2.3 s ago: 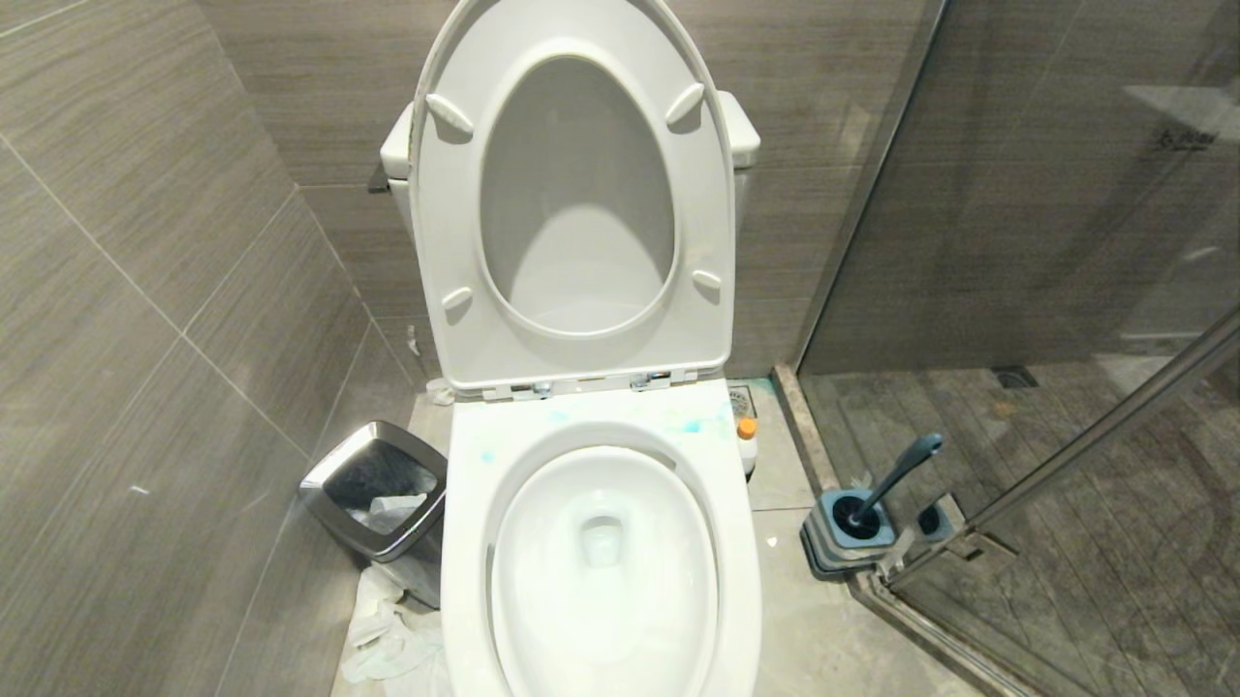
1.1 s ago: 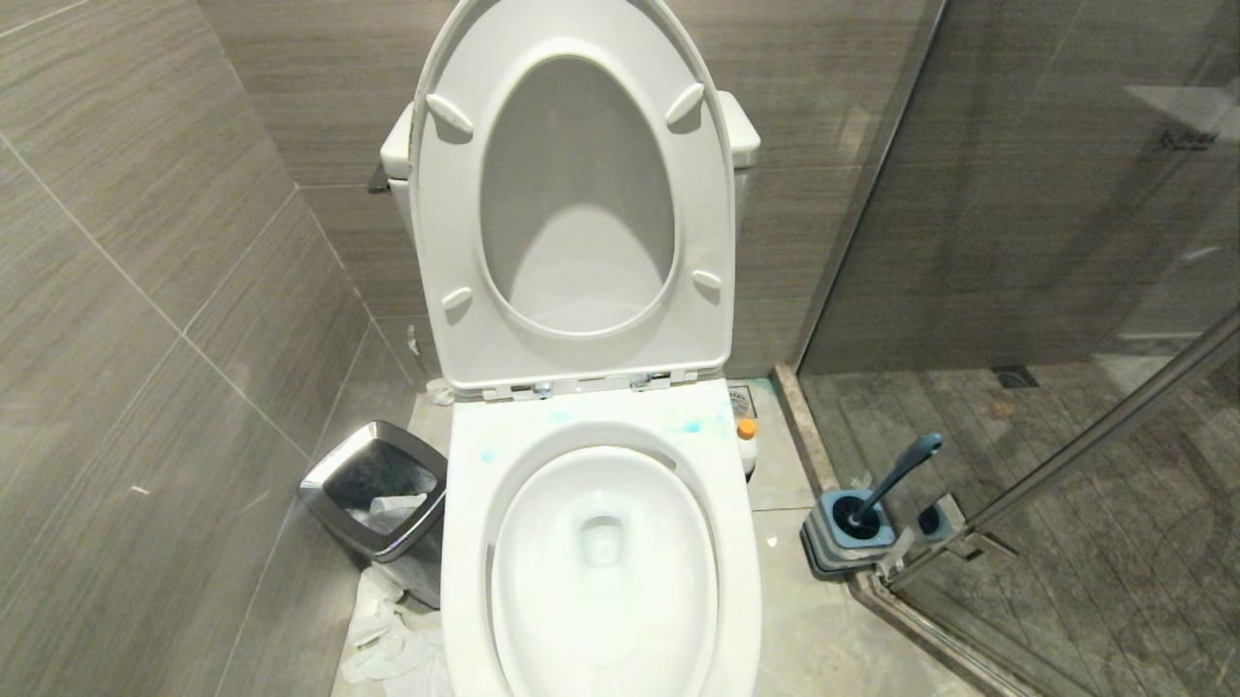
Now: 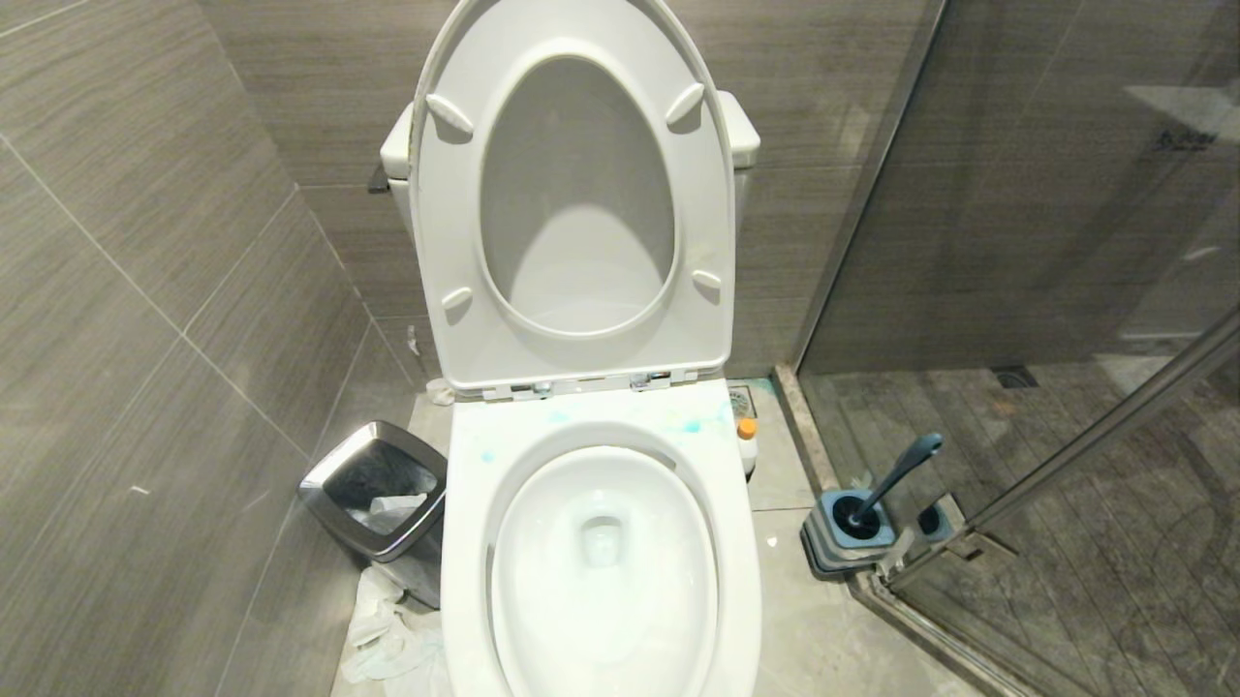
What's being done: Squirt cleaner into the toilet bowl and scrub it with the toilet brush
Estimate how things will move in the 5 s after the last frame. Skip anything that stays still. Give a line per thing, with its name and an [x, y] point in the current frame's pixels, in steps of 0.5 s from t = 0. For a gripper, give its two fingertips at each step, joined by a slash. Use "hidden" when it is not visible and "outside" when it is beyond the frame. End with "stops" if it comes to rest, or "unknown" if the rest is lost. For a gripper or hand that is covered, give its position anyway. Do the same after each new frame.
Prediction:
white cleaner bottle with orange cap: [742, 453] [742, 453] [742, 453] [742, 453] [742, 452] [744, 445] [752, 416] [763, 387] [775, 357] [788, 331] [797, 317]

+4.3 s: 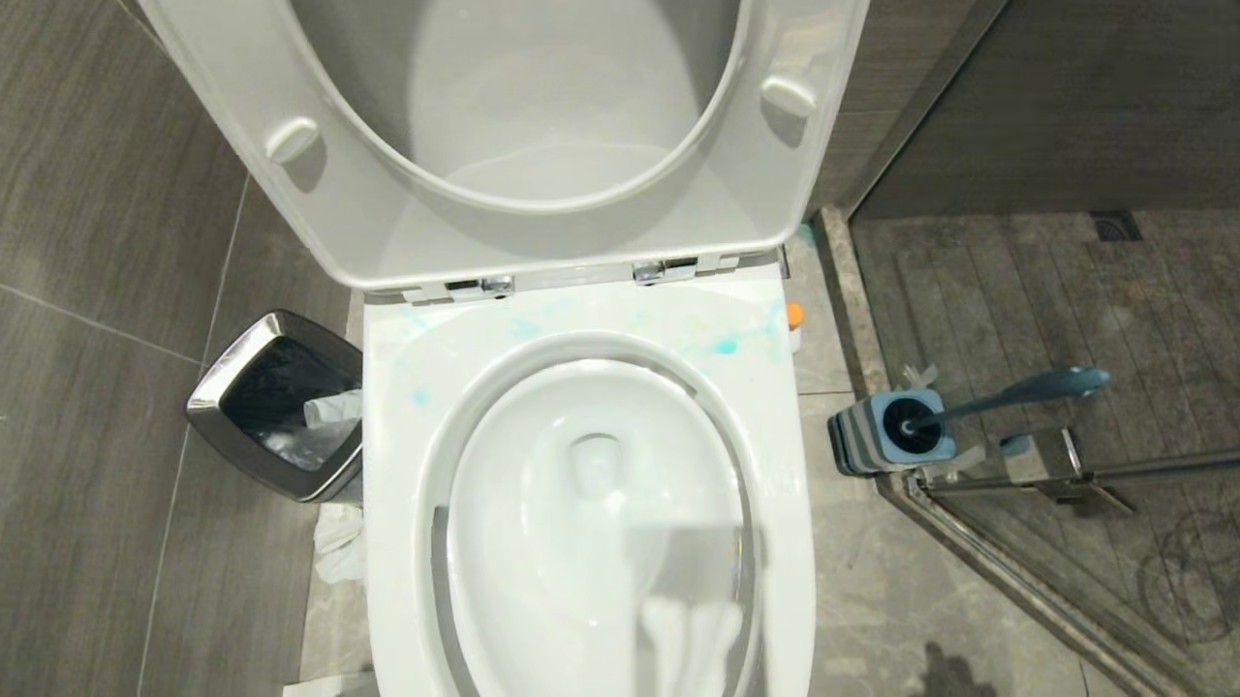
white cleaner bottle with orange cap: [785, 335] [794, 322] [803, 309] [810, 298] stops
robot's right gripper: outside outside outside outside outside [1150, 672]/[1152, 671] [973, 531]/[975, 531] [869, 489]/[900, 483] [824, 475]/[885, 462] [786, 393]/[854, 378] [763, 361]/[833, 339]

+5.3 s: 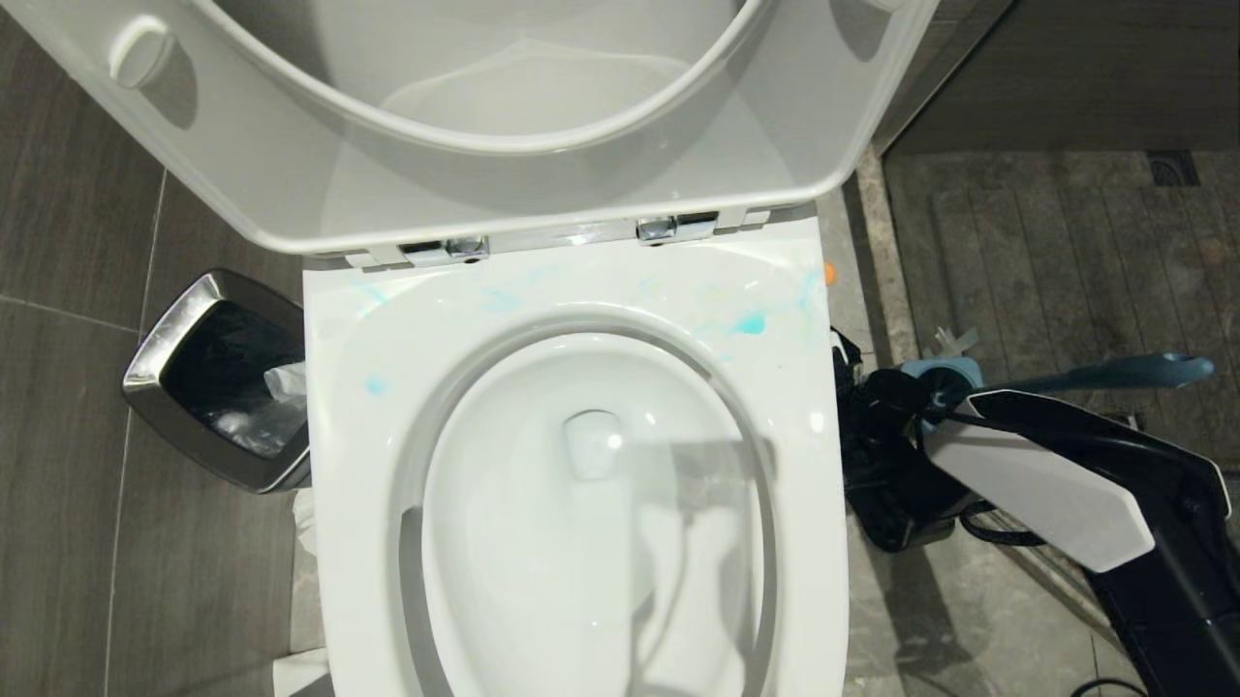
white cleaner bottle with orange cap: [810, 298] [810, 298] [814, 294] [814, 294] [814, 294] [813, 293] [812, 288] [812, 272] [849, 227] [980, 181] [1099, 202]
robot's right gripper: [754, 355]/[824, 330] [747, 339]/[815, 310] [759, 326]/[828, 297] [753, 320]/[822, 288] [753, 315]/[823, 284] [752, 313]/[821, 283] [768, 300]/[806, 283] [777, 278]/[813, 263] [815, 224]/[858, 206] [941, 184]/[1001, 169] [1139, 141]/[1215, 130]

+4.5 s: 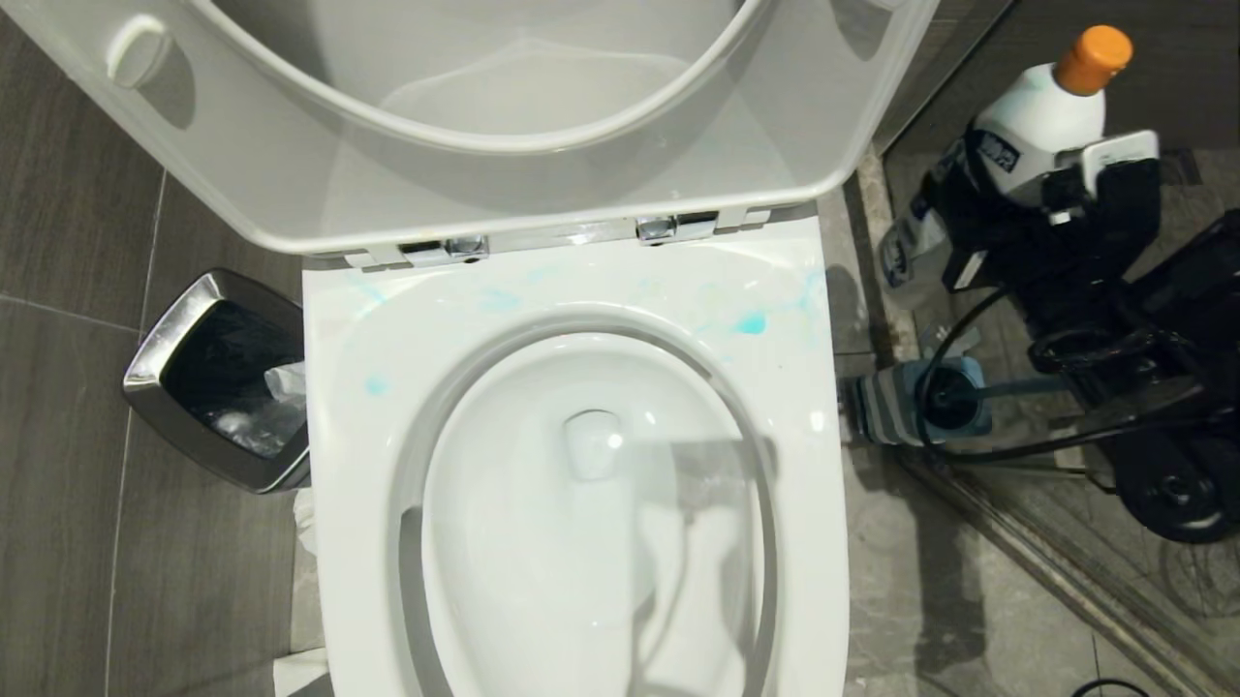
white cleaner bottle with orange cap: [988, 178] [1106, 203] [1224, 228] [1237, 219] [1238, 232] [1236, 250] [1216, 280] [1194, 317] [1103, 320] [976, 294] [848, 269]
robot's right gripper: [954, 182]/[1015, 167] [1154, 139]/[1229, 127] outside outside outside outside outside outside [1204, 275]/outside [997, 281]/[1067, 246] [832, 320]/[885, 276]

